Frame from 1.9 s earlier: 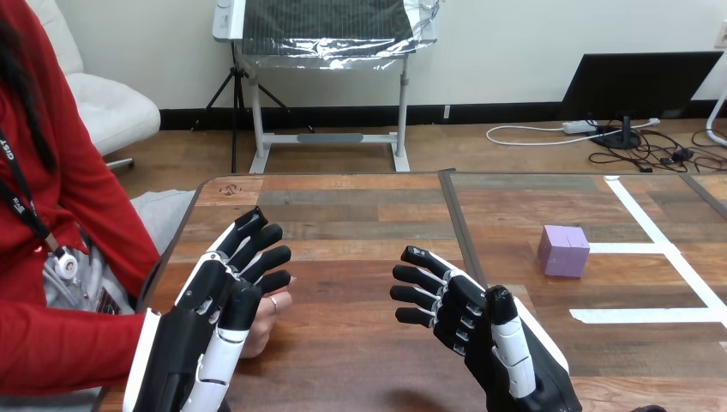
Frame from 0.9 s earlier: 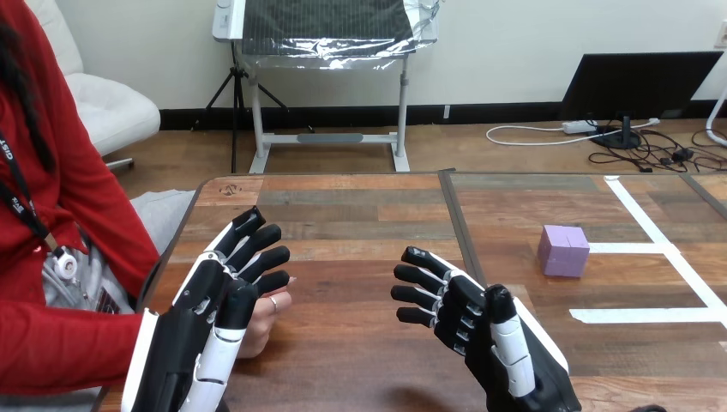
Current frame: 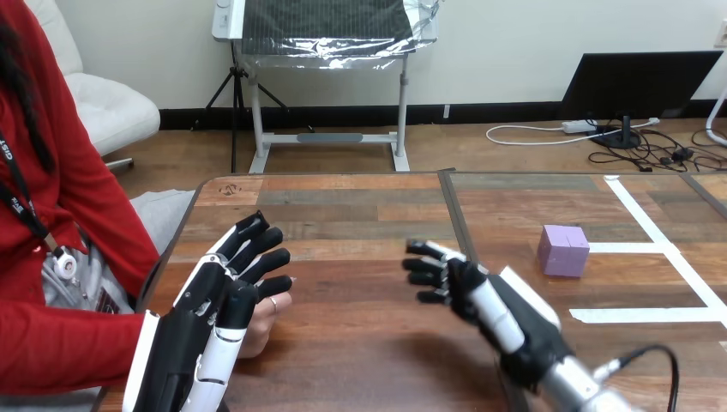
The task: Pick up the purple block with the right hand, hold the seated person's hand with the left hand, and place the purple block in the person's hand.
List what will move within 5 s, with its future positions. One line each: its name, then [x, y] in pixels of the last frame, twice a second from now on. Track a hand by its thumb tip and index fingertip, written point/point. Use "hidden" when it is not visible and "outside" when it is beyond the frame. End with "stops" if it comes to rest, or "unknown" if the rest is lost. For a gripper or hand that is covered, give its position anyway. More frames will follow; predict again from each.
left robot hand: [242, 286]/[260, 213] [241, 287]/[262, 217] [240, 287]/[262, 218] [240, 288]/[262, 219] [241, 288]/[262, 219] [244, 288]/[262, 218] [247, 288]/[261, 217] [249, 288]/[262, 216] [253, 289]/[266, 217] stops
right robot hand: [456, 264]/[407, 245] [465, 236]/[432, 229] [469, 212]/[459, 210] [473, 188]/[487, 191] [480, 169]/[507, 171] [489, 153]/[523, 150] [498, 137]/[538, 129] [501, 146]/[549, 129] [504, 173]/[558, 150] [502, 179]/[556, 156] [501, 191]/[553, 173]

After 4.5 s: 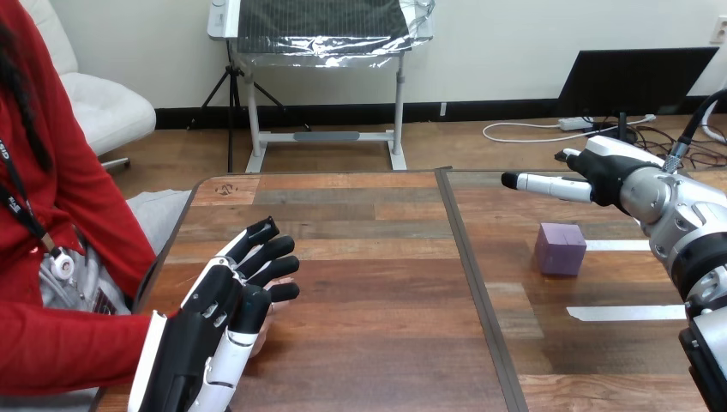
purple block: [561, 249] [561, 249] [561, 249] [561, 249] [559, 249] [553, 252] [549, 263] [547, 278] [546, 286] stops
right robot hand: [502, 179]/[556, 156] [501, 191]/[553, 173] [500, 202]/[550, 190] [499, 217]/[547, 213] [498, 219]/[546, 219] [495, 218]/[543, 219] [492, 215]/[539, 231] [487, 215]/[538, 245] [484, 213]/[542, 250] [484, 203]/[546, 238] [485, 182]/[541, 224]
person's left hand: outside outside [115, 310]/[123, 322] [97, 275]/[115, 308] [75, 118]/[93, 115] outside outside outside outside outside outside

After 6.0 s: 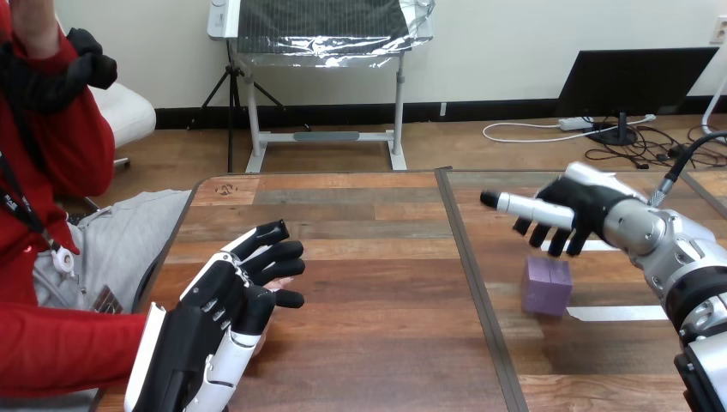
purple block: [546, 286] [549, 289] [553, 283] [555, 269] stops
right robot hand: [480, 197]/[518, 230] [485, 206]/[527, 212] [490, 211]/[531, 209] [492, 223]/[534, 219] [493, 227]/[536, 225] [493, 229]/[537, 227] [494, 233]/[537, 230] [499, 245]/[538, 232] [512, 270]/[541, 235] [524, 294]/[544, 238] [534, 309]/[546, 240]

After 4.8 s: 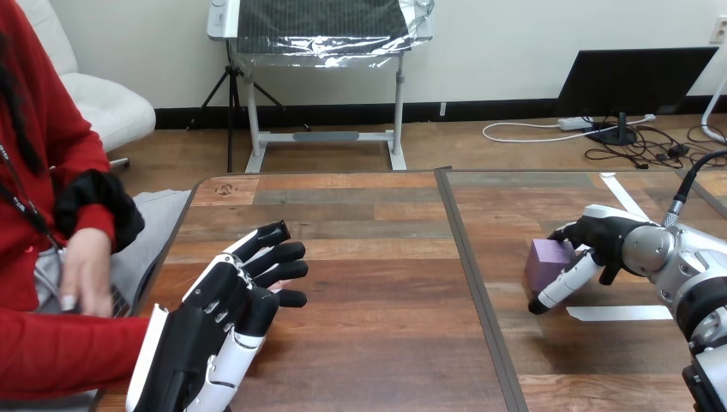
purple block: [551, 267] [551, 268] [551, 269] [549, 272] [547, 276] [546, 280] [546, 283] [545, 284] stops
right robot hand: [532, 308]/[546, 240] [537, 309]/[545, 241] [540, 309]/[542, 242] [536, 307]/[538, 243] [533, 303]/[535, 247] [532, 305]/[533, 252] [533, 308]/[537, 254] [534, 308]/[538, 257] [536, 312]/[541, 258] [537, 309]/[544, 261] [535, 310]/[545, 263]

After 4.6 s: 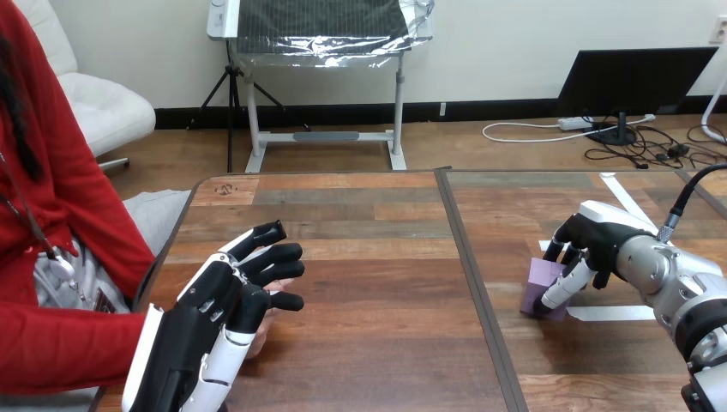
purple block: [546, 288] [545, 290] [544, 291] [541, 289] [532, 285] [517, 279] [510, 273] [512, 274] [515, 275] [518, 272] [519, 270]
left robot hand: [256, 290]/[281, 224] [252, 289]/[277, 222] [242, 288]/[267, 221] [252, 298]/[260, 235] [262, 328]/[236, 250] [229, 337]/[200, 234] [202, 355]/[189, 244] [213, 355]/[208, 248] [224, 355]/[228, 253] [232, 365]/[242, 267] [234, 374]/[247, 279]
right robot hand: [537, 308]/[544, 262] [535, 310]/[545, 263] [534, 311]/[545, 264] [532, 309]/[543, 261] [523, 303]/[530, 255] [508, 298]/[516, 249] [501, 294]/[510, 244] [503, 295]/[513, 245] [506, 296]/[517, 246] [508, 293]/[519, 244] [509, 291]/[520, 241]
person's right hand: [292, 279]/[286, 298] [292, 279]/[286, 298] [292, 279]/[286, 298] [292, 279]/[286, 298] [292, 278]/[286, 298] [295, 280]/[289, 299] [298, 289]/[290, 304] [299, 291]/[290, 306] stops

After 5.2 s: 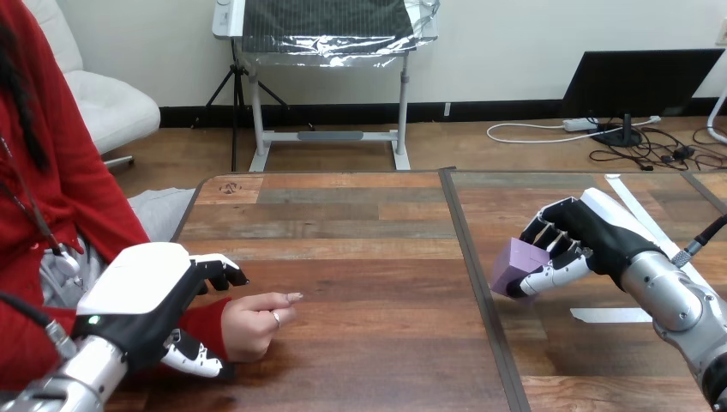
left robot hand: [233, 377]/[247, 281] [222, 377]/[237, 284] [215, 377]/[226, 288] [212, 374]/[226, 281] [211, 374]/[222, 289] [212, 373]/[217, 294] [213, 373]/[214, 296] [213, 372]/[211, 296] [216, 368]/[210, 297] [222, 360]/[213, 296] [225, 357]/[213, 296]
person's right hand: [302, 296]/[292, 310] [306, 299]/[296, 313] [314, 305]/[301, 319] [323, 315]/[308, 326] [328, 319]/[310, 329] [331, 315]/[314, 326] [332, 311]/[316, 323] [332, 306]/[317, 320] [331, 302]/[318, 316] [331, 299]/[319, 313] [329, 295]/[318, 310]

